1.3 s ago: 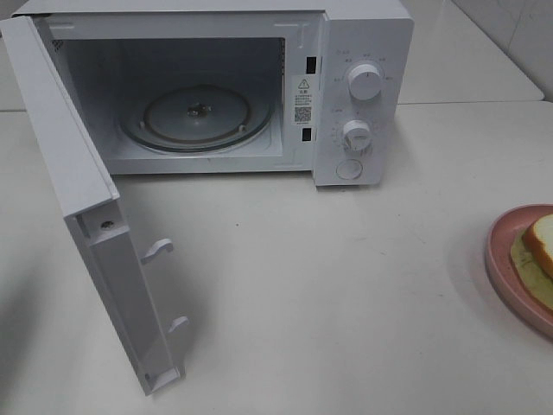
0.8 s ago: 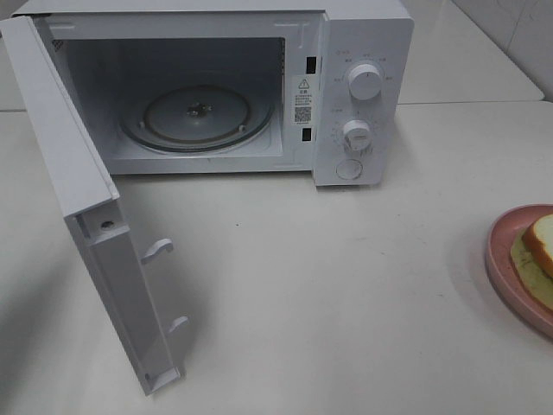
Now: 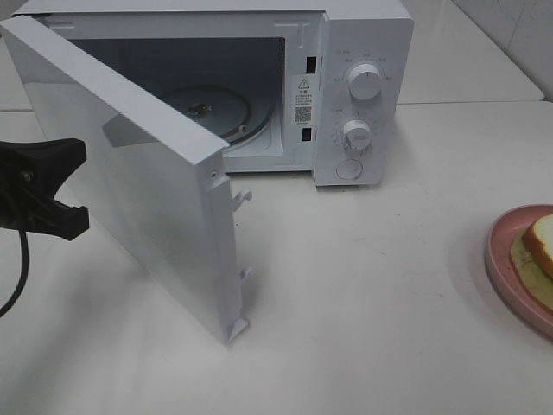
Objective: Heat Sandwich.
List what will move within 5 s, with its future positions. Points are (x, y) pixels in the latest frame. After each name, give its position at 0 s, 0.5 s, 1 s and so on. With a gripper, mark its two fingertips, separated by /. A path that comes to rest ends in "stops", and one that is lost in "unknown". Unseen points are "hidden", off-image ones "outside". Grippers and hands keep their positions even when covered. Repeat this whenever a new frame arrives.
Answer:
white microwave door: (126, 176) (157, 151) (170, 133) (175, 116) (176, 108) stops
black robot gripper: (84, 150)/(86, 220) (141, 140)/(160, 199) (192, 112)/(220, 162) (226, 89)/(260, 130) (255, 81)/(291, 117) (257, 78)/(293, 113) (249, 99)/(277, 132) (237, 168)/(250, 206) (183, 237)/(185, 288) (77, 212)/(79, 277) outside

